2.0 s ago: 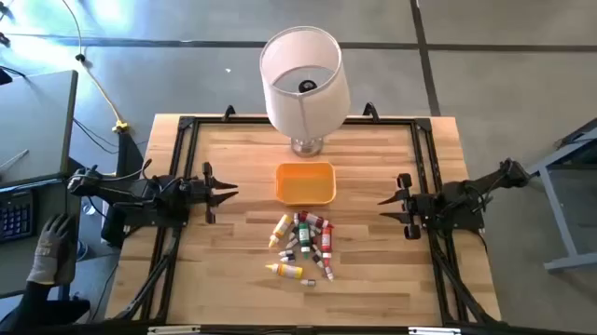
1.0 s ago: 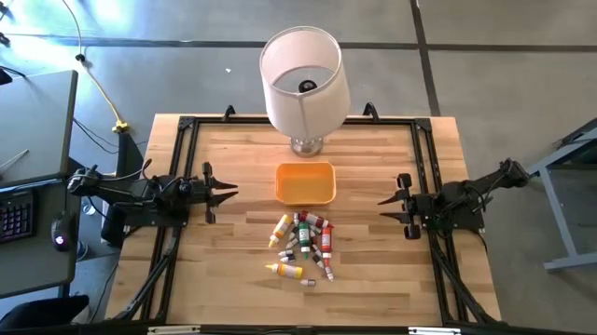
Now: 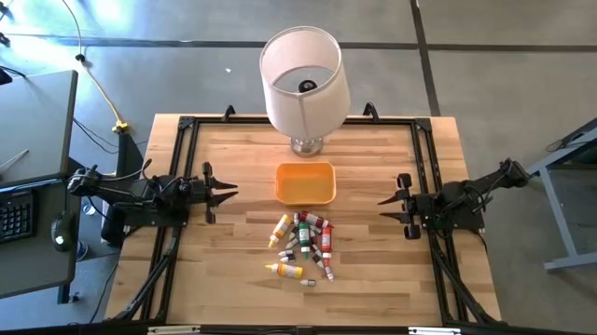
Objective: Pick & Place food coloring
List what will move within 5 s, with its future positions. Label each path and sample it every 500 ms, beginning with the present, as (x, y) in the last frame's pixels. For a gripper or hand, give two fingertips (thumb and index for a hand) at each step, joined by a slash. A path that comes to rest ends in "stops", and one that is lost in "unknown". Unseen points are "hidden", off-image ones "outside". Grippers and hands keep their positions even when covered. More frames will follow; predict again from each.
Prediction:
gloved hand: outside outside outside (351, 332)/(371, 307) (348, 329)/(369, 307) (345, 325)/(368, 306) (341, 322)/(366, 306) (352, 329)/(365, 311) outside outside outside
robot's left gripper: (238, 188)/(238, 193) (238, 188)/(238, 193) (238, 188)/(238, 193) (238, 188)/(238, 193) (238, 188)/(238, 193) (238, 188)/(238, 193) (238, 188)/(238, 193) (238, 188)/(238, 193) (238, 188)/(238, 193) (238, 188)/(238, 193) (237, 204)/(236, 209)

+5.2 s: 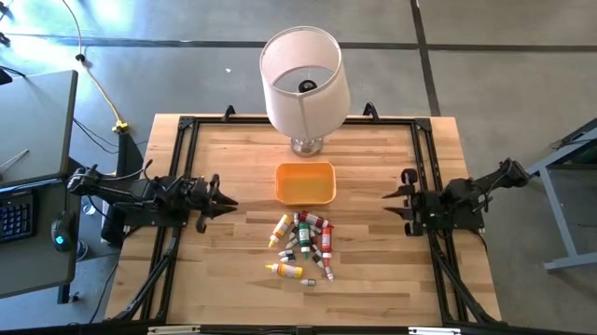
yellow food coloring bottle: (280, 230) (280, 230) (280, 230) (280, 230) (280, 230) (281, 229) (284, 227) (284, 226) (283, 224) (297, 199) (299, 185)
robot's left gripper: (238, 205)/(237, 209) (238, 201)/(237, 204) (244, 189)/(244, 196) (260, 216)/(263, 222) (265, 235)/(269, 240) (270, 230)/(275, 236) (273, 232)/(277, 238) (274, 230)/(277, 237) (272, 228)/(275, 233) (284, 196)/(285, 204) (290, 183)/(291, 190)
robot's right gripper: (382, 206)/(382, 197) (389, 196)/(390, 187) (375, 199)/(375, 190) (351, 206)/(352, 197) (349, 202)/(351, 194) (350, 199)/(352, 190) (350, 198)/(352, 190) (350, 199)/(352, 191) (350, 199)/(352, 191) (344, 203)/(345, 194) (312, 191)/(315, 183)

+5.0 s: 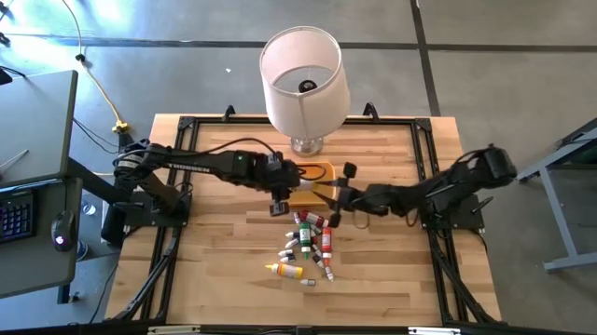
yellow food coloring bottle: (299, 185) (298, 185) (298, 185) (292, 177) (286, 168) stops
robot's left gripper: (290, 183)/(291, 190) (290, 183)/(291, 190) (295, 181)/(296, 188) (289, 178)/(291, 185) (279, 168)/(282, 174) (279, 164)/(282, 169) (277, 159)/(282, 167) (279, 156)/(283, 165) (264, 191)/(267, 201) (269, 247)/(268, 258) (273, 258)/(271, 269)
robot's right gripper: (312, 191)/(315, 183) (306, 190)/(308, 182) (304, 192)/(306, 184) (315, 186)/(318, 178) (327, 187)/(330, 179) (328, 190)/(331, 182) (328, 192)/(331, 184) (328, 194)/(330, 186) (327, 208)/(328, 199) (320, 216)/(320, 208) (316, 221)/(316, 212)

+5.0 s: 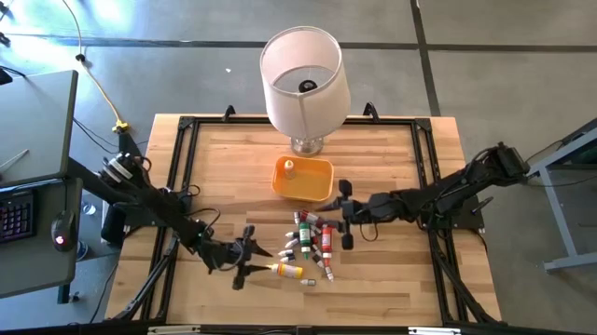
yellow food coloring bottle: (286, 271) (286, 271) (286, 271) (287, 271) (288, 272) (285, 254) (289, 224) (295, 196) (291, 185) (282, 180) (280, 178)
robot's left gripper: (273, 258)/(271, 269) (280, 261)/(279, 272) (278, 264)/(277, 275) (279, 266)/(278, 276) (279, 267)/(278, 275) (278, 264)/(277, 271) (280, 212)/(280, 218) (287, 189)/(286, 196) (294, 184)/(294, 190) (284, 176)/(285, 182) (279, 173)/(279, 179)
robot's right gripper: (316, 221)/(316, 212) (316, 222)/(315, 213) (316, 222)/(315, 213) (316, 222)/(315, 213) (316, 222)/(315, 213) (316, 222)/(315, 213) (308, 216)/(308, 207) (304, 205)/(305, 197) (306, 200)/(307, 193) stops

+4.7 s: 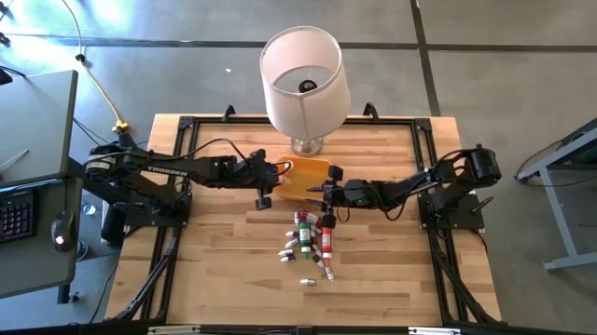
robot's left gripper: (279, 176)/(280, 182) (278, 172)/(279, 178) (282, 174)/(283, 179) (284, 170)/(285, 180) (280, 168)/(282, 179) (270, 199)/(270, 211) (265, 230)/(265, 243) (265, 227)/(266, 240) (265, 224)/(267, 236) (265, 225)/(267, 238) (266, 218)/(269, 230)
robot's right gripper: (306, 198)/(307, 191) (306, 199)/(307, 191) (308, 200)/(309, 193) (308, 201)/(309, 194) (308, 207)/(308, 200) (308, 215)/(308, 207) (309, 223)/(308, 216) (309, 227)/(307, 219) (306, 229)/(305, 220) (318, 256)/(314, 248) (329, 262)/(323, 256)

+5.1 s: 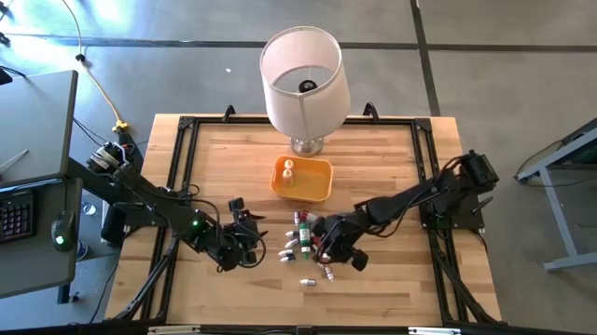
red food coloring bottle: (326, 244) (326, 244) (328, 239) (329, 232) (328, 231) (328, 231) (328, 231) (329, 230) (328, 228) (324, 222) (317, 221)
robot's right gripper: (327, 263)/(321, 258) (330, 261)/(323, 257) (336, 253)/(330, 251) (336, 248)/(329, 246) (328, 252)/(322, 247) (324, 255)/(318, 250) (322, 259)/(313, 250) (337, 261)/(326, 253) (336, 245)/(327, 239) (333, 237)/(326, 234) (316, 235)/(311, 229)

